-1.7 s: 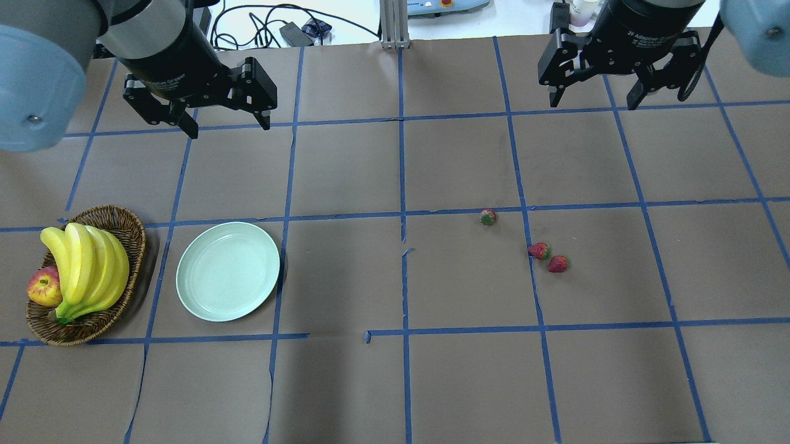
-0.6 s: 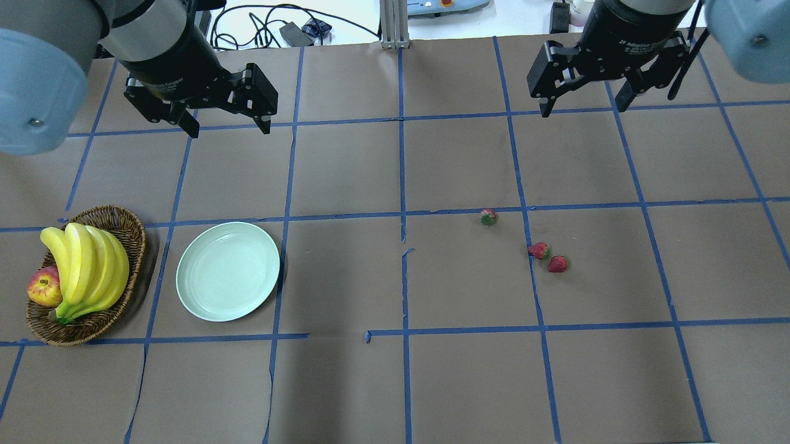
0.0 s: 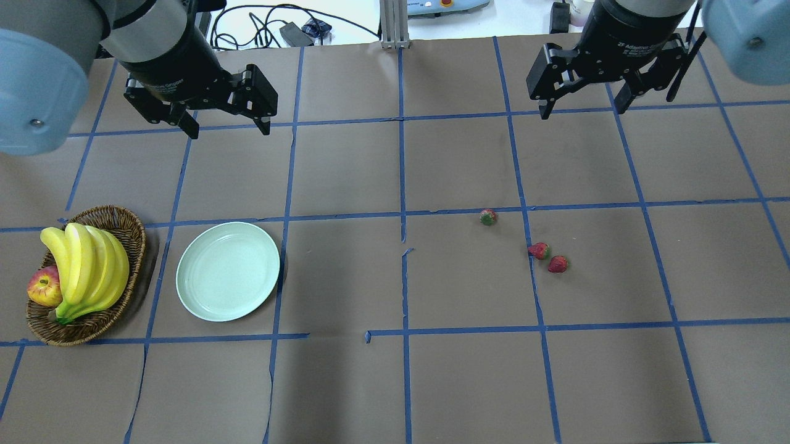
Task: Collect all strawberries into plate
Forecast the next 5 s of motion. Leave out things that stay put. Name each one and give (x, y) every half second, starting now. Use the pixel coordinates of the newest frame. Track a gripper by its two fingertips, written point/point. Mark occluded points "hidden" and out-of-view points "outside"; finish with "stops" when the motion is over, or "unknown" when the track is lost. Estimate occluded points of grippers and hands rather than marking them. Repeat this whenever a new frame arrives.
red strawberry: (558, 264) (558, 264) (558, 264) hidden (558, 264) (558, 264) hidden hidden hidden hidden (386, 246)
red strawberry: (539, 250) (539, 250) (539, 250) (539, 250) (539, 250) (539, 250) (537, 245) (535, 239) (532, 232) stops
robot's right gripper: (545, 114)/(614, 109) (541, 156)/(601, 151) (554, 215)/(604, 198) (558, 262)/(595, 235) (544, 277)/(573, 251) (545, 278)/(573, 252) (553, 278)/(576, 257) (557, 266)/(568, 256) (560, 229)/(572, 219) (474, 228)/(490, 222) (383, 253)/(400, 250)

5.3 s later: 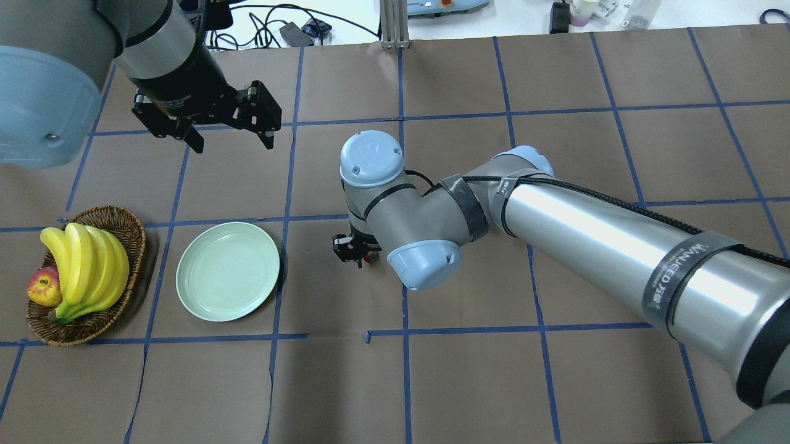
red strawberry: (368, 257) (361, 231) (358, 221) (358, 221) (358, 221) (358, 221) (358, 221) hidden hidden (358, 221) (358, 221)
red strawberry: hidden (531, 229) (531, 229) (531, 229) (530, 229) (521, 221) (479, 234) (395, 271) (374, 281) stops
robot's right gripper: (366, 262)/(391, 259) (405, 239)/(449, 227) (502, 229)/(539, 209) (515, 240)/(550, 219) (515, 238)/(548, 219) (524, 231)/(538, 223) (471, 238)/(488, 231) (377, 277)/(394, 275) (363, 280)/(396, 276) (420, 237)/(464, 228) (468, 216)/(510, 210)

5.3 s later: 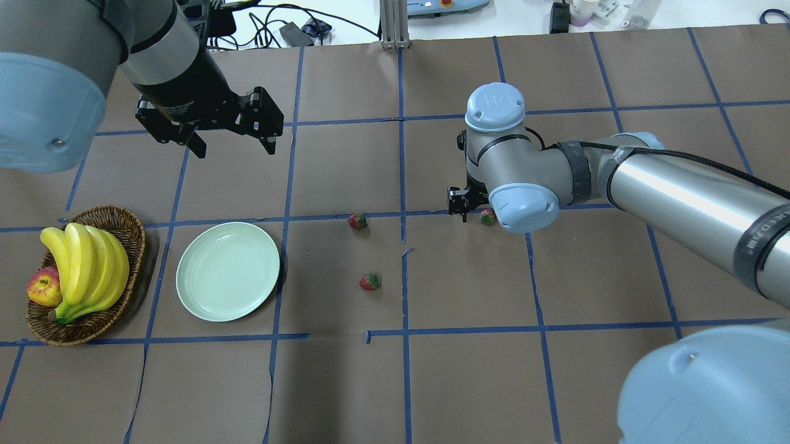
red strawberry: (489, 217) (477, 207) (465, 197) (426, 215) (382, 250) (373, 265) stops
robot's right gripper: (468, 217)/(508, 213) (471, 217)/(499, 214) (474, 205)/(488, 204) (411, 212)/(426, 214) (377, 244)/(393, 245) (388, 226)/(434, 227) (485, 184)/(538, 179) (518, 146)/(580, 139) (539, 132)/(605, 125) (561, 122)/(631, 116) (565, 113)/(634, 108)

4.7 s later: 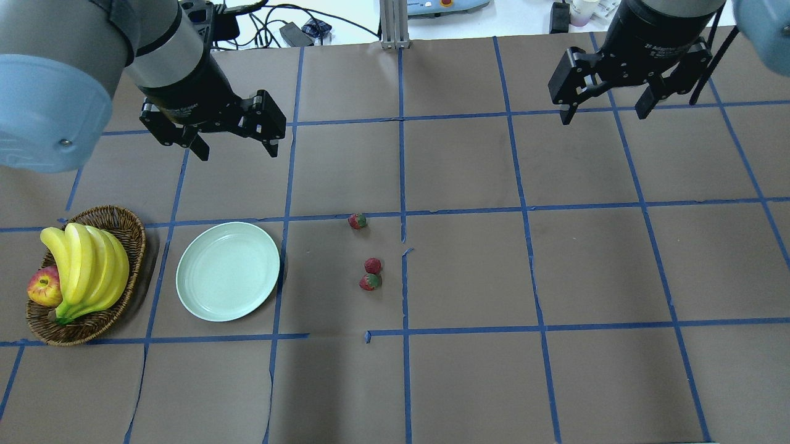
red strawberry: (358, 221) (358, 221) (358, 221) (358, 221) (358, 221) (358, 221) (337, 220) (272, 246) (246, 274) stops
robot's left gripper: (210, 156)/(273, 151) (222, 160)/(284, 157) (255, 176)/(312, 173) (308, 210)/(356, 202) (330, 218)/(370, 208) (343, 224)/(369, 217) (334, 221)/(350, 218) (266, 243)/(284, 243) (229, 270)/(261, 271) (279, 244)/(326, 240) (341, 260)/(383, 253)

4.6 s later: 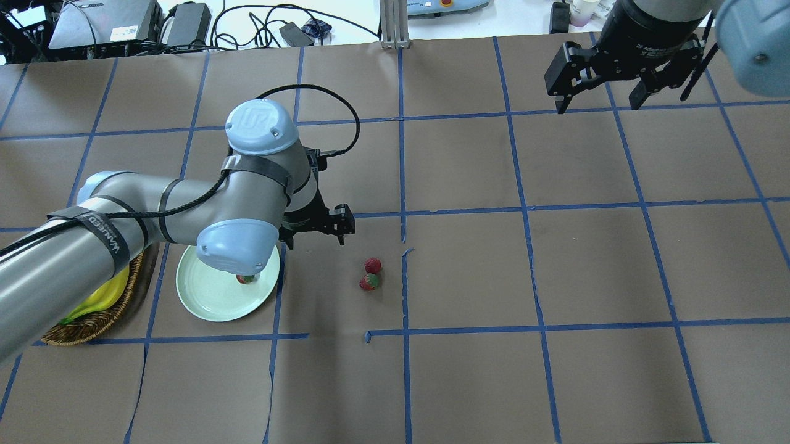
red strawberry: (373, 265) (372, 264) (372, 263) (348, 255) (277, 262) (225, 281) (202, 296) stops
robot's left gripper: (291, 245)/(338, 240) (346, 262)/(387, 256) (360, 271)/(388, 267) (350, 256)/(365, 255) (270, 263)/(286, 264) (204, 274)/(220, 275) (222, 266)/(260, 267) (310, 257)/(357, 249) (350, 280)/(391, 266) (356, 290)/(386, 280) (356, 275)/(373, 271)

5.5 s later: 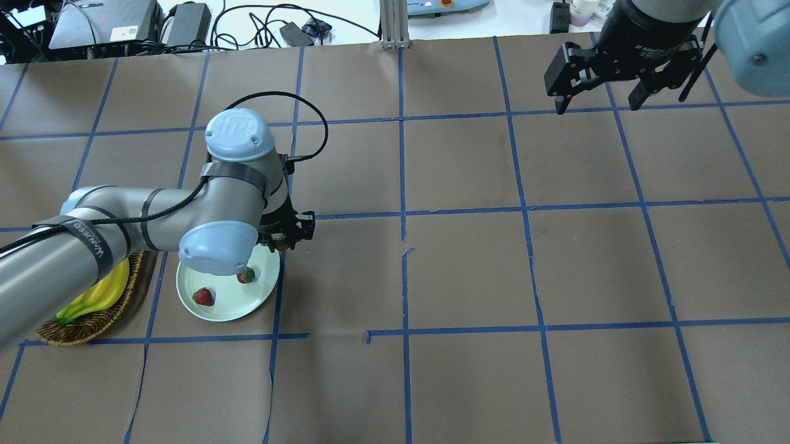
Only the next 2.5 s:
red strawberry: (280, 243) (229, 264) (227, 284) (224, 295) (224, 288) (226, 284)
robot's left gripper: (273, 249)/(291, 247) (210, 266)/(228, 265) (202, 239)/(248, 236) (210, 183)/(268, 182) (182, 153)/(243, 156) (175, 129)/(237, 131)

